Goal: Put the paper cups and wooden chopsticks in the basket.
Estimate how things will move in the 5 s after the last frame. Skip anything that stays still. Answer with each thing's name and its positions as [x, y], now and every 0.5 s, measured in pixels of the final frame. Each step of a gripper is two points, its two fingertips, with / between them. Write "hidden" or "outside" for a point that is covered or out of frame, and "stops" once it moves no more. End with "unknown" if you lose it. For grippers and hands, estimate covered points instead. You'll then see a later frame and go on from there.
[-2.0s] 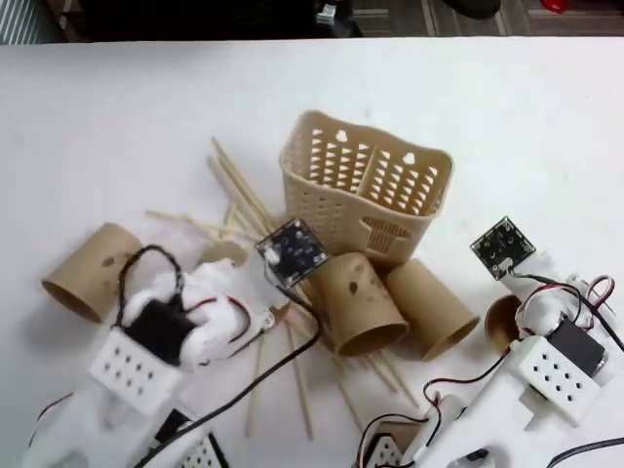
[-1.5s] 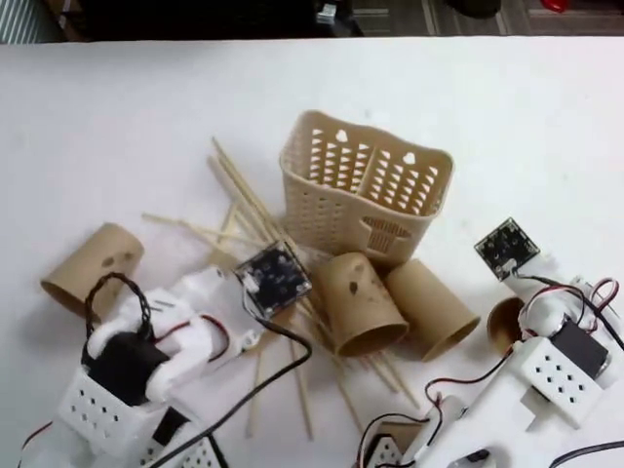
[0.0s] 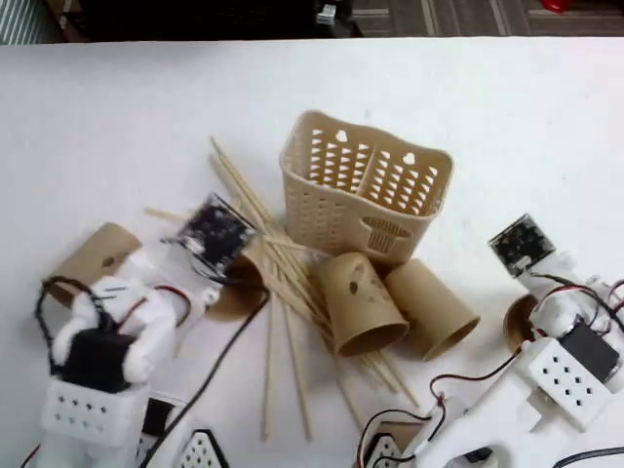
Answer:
brown paper cup: [539, 312] [557, 265] [513, 223] [440, 186] [404, 172] [399, 186] [400, 191] stops
brown paper cup: [232, 276] [211, 251] [203, 237] [203, 234] [203, 233] [198, 217] [215, 182] [305, 176] [390, 182] [408, 179] [402, 177]
left gripper: [200, 276]/[212, 284] [175, 251]/[187, 257] [165, 238]/[176, 242] [164, 235]/[175, 238] [164, 234]/[175, 238] [156, 217]/[168, 223] [163, 177]/[176, 190] [250, 163]/[263, 178] [345, 170]/[360, 181] [358, 145]/[388, 153] [309, 103]/[363, 117]
right gripper: [545, 313]/[557, 305] [571, 268]/[584, 261] [537, 224]/[551, 219] [475, 184]/[489, 181] [440, 163]/[466, 160] [457, 172]/[503, 172] [510, 209]/[553, 216] [525, 247]/[559, 257] [527, 255]/[558, 267] stops

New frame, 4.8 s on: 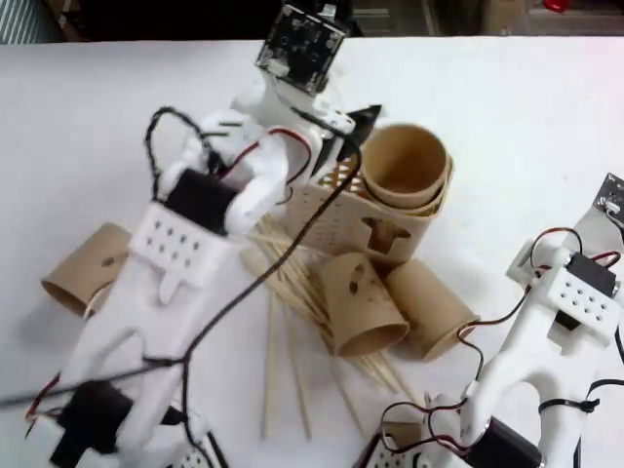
brown paper cup: [430, 309] [430, 309] [430, 309] [430, 309] [433, 310] [450, 313] [466, 316] [481, 319] [488, 323] [487, 324] [492, 325]
left gripper: [330, 96]/[381, 105] [278, 115]/[335, 135] [215, 135]/[278, 161] [163, 163]/[229, 182] [149, 190]/[213, 208] [131, 206]/[193, 222] [112, 222]/[172, 235] [90, 237]/[144, 253] [55, 254]/[83, 291] [70, 257]/[96, 290] [81, 263]/[97, 283]
right gripper: [527, 255]/[558, 267] [524, 258]/[560, 267] [511, 267]/[553, 268] [472, 304]/[507, 285] [451, 331]/[473, 303] [465, 331]/[483, 309] [478, 331]/[492, 316] [490, 332]/[502, 322] [497, 334]/[509, 325] [496, 335]/[508, 326] [502, 336]/[514, 326]

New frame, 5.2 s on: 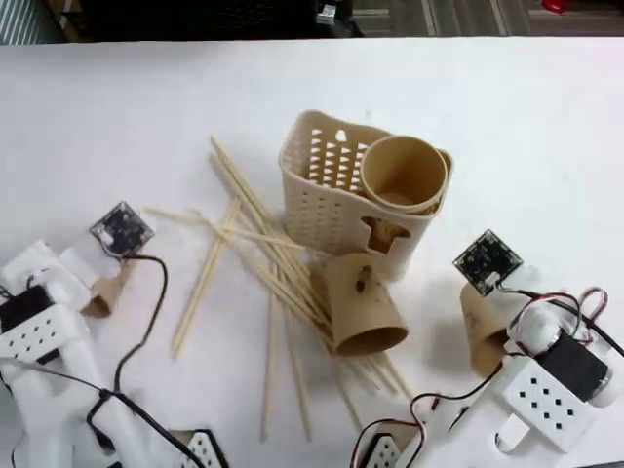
brown paper cup: [494, 326] [538, 313] [582, 234] [486, 190] [447, 192] [409, 194] [408, 187] [406, 181] [407, 172] [398, 180] [398, 181]
brown paper cup: [100, 268] [109, 259] [102, 245] [106, 241] [113, 239] [120, 238] [120, 238] [124, 244] [124, 244] [122, 236] [197, 218]
left gripper: [86, 265]/[97, 280] [91, 260]/[102, 271] [80, 245]/[92, 252] [83, 241]/[95, 247] [90, 240]/[101, 245] [97, 239]/[108, 244] [97, 239]/[108, 244] [99, 244]/[111, 250] [99, 244]/[111, 250] [97, 237]/[109, 242] [164, 220]/[176, 227]
right gripper: [504, 336]/[516, 327] [545, 323]/[557, 314] [597, 251]/[609, 245] [515, 216]/[529, 211] [481, 214]/[495, 208] [447, 212]/[461, 205] [443, 196]/[456, 187] [440, 178]/[454, 174] [445, 173]/[460, 169] [422, 158]/[466, 156] [443, 193]/[483, 195]

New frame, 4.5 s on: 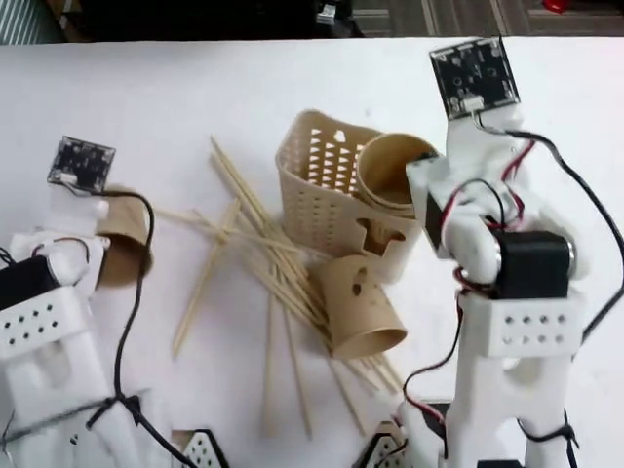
brown paper cup: [122, 236] [197, 218] [273, 200] [348, 182] [385, 180] [394, 178] [396, 176] stops
left gripper: [97, 237]/[109, 242] [164, 220]/[176, 227] [230, 204]/[242, 213] [296, 187]/[308, 198] [347, 175]/[358, 186] [345, 158]/[362, 170] [329, 139]/[354, 153] [314, 120]/[347, 137] [218, 158]/[257, 172] [154, 194]/[188, 200] [149, 214]/[180, 218]
right gripper: [422, 158]/[466, 156] [443, 193]/[483, 195] [464, 227]/[500, 233] [486, 262]/[517, 272] [482, 263]/[514, 273] [481, 264]/[513, 273] [481, 264]/[512, 274] [481, 264]/[512, 274] [485, 260]/[520, 264] [489, 274]/[523, 255] [439, 320]/[489, 266]

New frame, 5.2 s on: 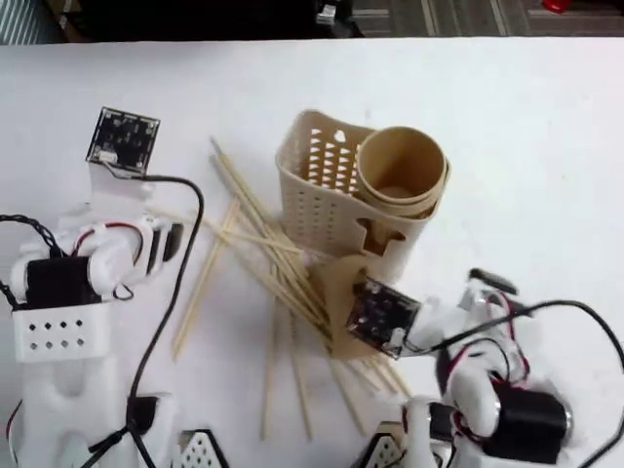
brown paper cup: [360, 307] [359, 307] [358, 307] [356, 301] [351, 269] [346, 237] [360, 200] [386, 158] [395, 156] [400, 164] [401, 166]
bunch of wooden chopsticks: [300, 283] [300, 283] [300, 283] [300, 284] [297, 289] [295, 293] stops
left gripper: [152, 221]/[181, 225] [153, 223]/[182, 227] [153, 224]/[182, 229] [154, 227]/[182, 232] [152, 239]/[178, 242] [150, 250]/[175, 252] [148, 256]/[172, 258] [146, 260]/[169, 260] stops
right gripper: [414, 341]/[472, 273] [397, 339]/[436, 281] [380, 336]/[401, 289] [367, 325]/[374, 288] [371, 277]/[380, 249] [376, 229]/[386, 210] [392, 184]/[405, 174] [416, 142]/[432, 138] [410, 190]/[432, 180] [396, 261]/[425, 242] [373, 308]/[387, 282]

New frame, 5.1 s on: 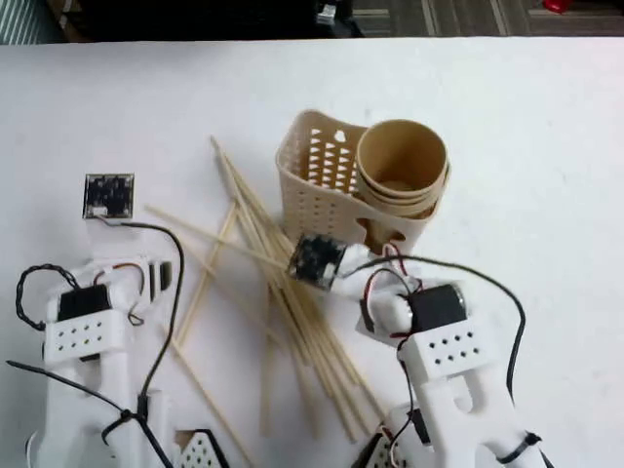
brown paper cup: [396, 196] [396, 196] [400, 185] [407, 170] stops
brown paper cup: [397, 188] [397, 188] [402, 177] [409, 163] stops
brown paper cup: [398, 181] [398, 181] [403, 171] [410, 155] stops
brown paper cup: [399, 174] [399, 174] [405, 163] [411, 147] stops
brown paper cup: [401, 166] [401, 166] [407, 154] [412, 138] stops
beige plastic basket: [359, 192] [359, 192] [362, 186] [369, 178] stops
left gripper: [147, 262]/[171, 262] [147, 262]/[171, 262] [147, 262]/[171, 262] [147, 262]/[171, 262] [147, 262]/[171, 262] [137, 262]/[160, 260] [132, 261]/[155, 258] stops
right gripper: [368, 316]/[378, 289] [377, 307]/[385, 282] [383, 278]/[392, 255] [390, 262]/[399, 242] [382, 276]/[392, 254] [321, 276]/[339, 250] [279, 270]/[303, 243] [259, 264]/[286, 237] [239, 258]/[268, 231] [235, 251]/[262, 228] [241, 242]/[263, 226]

